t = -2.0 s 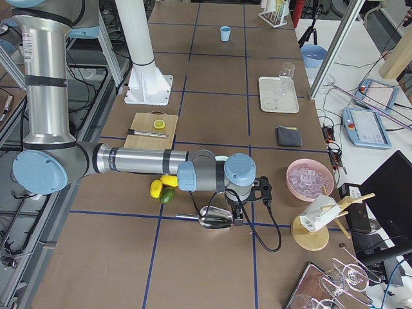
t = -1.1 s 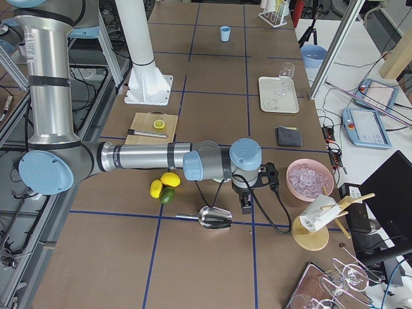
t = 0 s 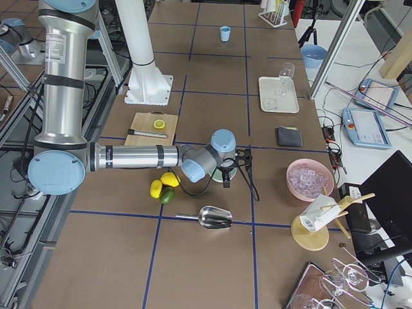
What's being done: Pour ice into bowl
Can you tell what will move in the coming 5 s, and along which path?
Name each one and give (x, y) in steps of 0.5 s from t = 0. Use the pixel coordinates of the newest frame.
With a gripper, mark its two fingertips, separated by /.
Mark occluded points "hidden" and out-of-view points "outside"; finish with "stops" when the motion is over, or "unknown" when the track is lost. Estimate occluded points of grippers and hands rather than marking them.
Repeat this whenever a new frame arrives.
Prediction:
pale green bowl: (223, 169) (221, 167) (220, 166) (220, 160) (225, 135) (230, 109) (232, 84) (225, 75) (223, 73) stops
robot's left gripper: outside outside outside outside (229, 2)/(227, 7) (224, 15)/(222, 20) (220, 22)/(220, 27) (221, 26)/(221, 32) (226, 30)/(226, 36) (228, 33)/(228, 39) (229, 36)/(229, 41)
robot's right gripper: (227, 165)/(227, 183) (219, 173)/(219, 190) (218, 178)/(219, 186) (218, 172)/(219, 173) (223, 147)/(223, 148) (228, 118)/(228, 119) (227, 93)/(227, 94) (221, 82)/(221, 83) (219, 80)/(219, 81) stops

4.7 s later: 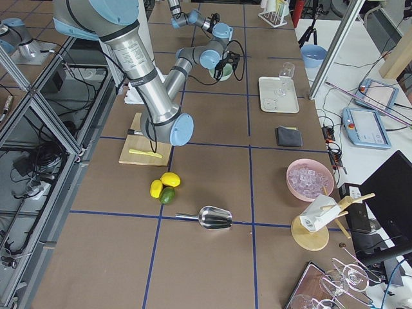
light blue cup: (227, 33) (229, 32) (232, 30) (235, 26) (236, 26) (236, 30) (234, 35) (230, 39) stops
robot's left gripper: (228, 35)/(229, 41) (230, 35)/(230, 41) (234, 31)/(235, 35) (238, 27)/(238, 31) (239, 27)/(238, 33) (240, 29)/(239, 35) (236, 37)/(234, 45) (233, 38)/(231, 48) (234, 36)/(231, 45) stops
robot's right gripper: (218, 79)/(217, 80) (217, 78)/(217, 79) (220, 76)/(220, 76) (219, 76)/(219, 76) (224, 70)/(223, 74) (232, 65)/(229, 76) (232, 79)/(230, 91) (232, 84)/(230, 97) stops

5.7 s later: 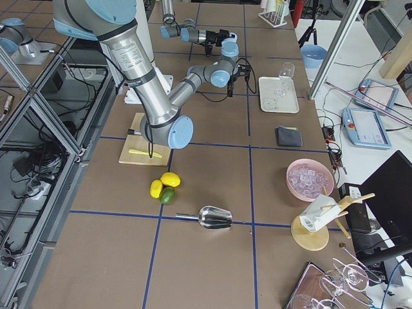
light blue cup: (230, 40) (230, 39) (229, 39) (229, 38) (227, 35) (226, 32) (225, 30) (228, 27) (231, 26) stops
robot's left gripper: (235, 37)/(233, 43) (235, 37)/(233, 42) (235, 33)/(233, 40) (234, 36)/(231, 44) (232, 35)/(228, 44) (230, 31)/(226, 40) (229, 29)/(226, 38) (230, 28)/(229, 35) (233, 26)/(233, 33) (234, 27)/(235, 34) (234, 31)/(235, 36)
robot's right gripper: (232, 83)/(231, 96) (232, 83)/(231, 96) (232, 82)/(231, 95) (232, 81)/(231, 94) (232, 80)/(231, 93) (232, 78)/(231, 91) (230, 77)/(229, 89) (228, 73)/(227, 85) (225, 69)/(223, 80) (221, 71)/(219, 81) (221, 75)/(221, 76)

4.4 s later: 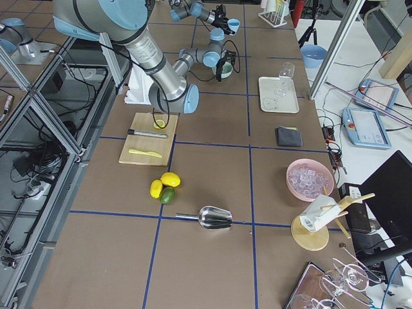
light blue cup: (233, 26) (233, 28) (232, 30) (230, 32) (228, 33) stops
pale green bowl: (223, 70) (224, 67) (227, 66) (232, 70) (236, 74) (238, 83) (233, 98) (227, 115) (220, 133) (218, 146) (215, 159)
robot's left gripper: (234, 27)/(235, 34) (234, 30)/(235, 36) (234, 30)/(235, 35) (234, 30)/(235, 35) (229, 35)/(231, 40) (227, 34)/(229, 40) (226, 28)/(227, 35) (227, 20)/(228, 27) (232, 13)/(232, 21) (236, 10)/(234, 18) (238, 8)/(236, 16)
robot's right gripper: (221, 70)/(220, 81) (221, 75)/(220, 77) (226, 70)/(226, 71) (231, 70)/(231, 71) (234, 84)/(234, 85) (237, 92)/(236, 92) (237, 96)/(237, 97) (231, 111)/(231, 111) (221, 143)/(221, 144) (214, 171)/(214, 172) (215, 179)/(216, 187)

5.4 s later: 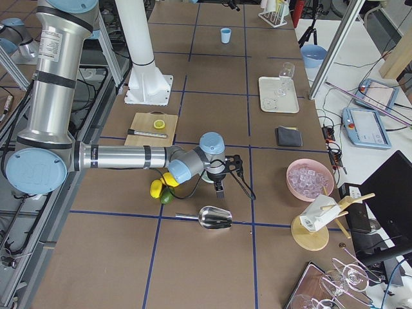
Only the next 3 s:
robot's left gripper: (243, 1)/(240, 11) outside outside outside stops
robot's right gripper: (218, 179)/(221, 196) (223, 179)/(229, 198) (217, 184)/(221, 207) (220, 193)/(223, 216) (226, 197)/(229, 220) stops

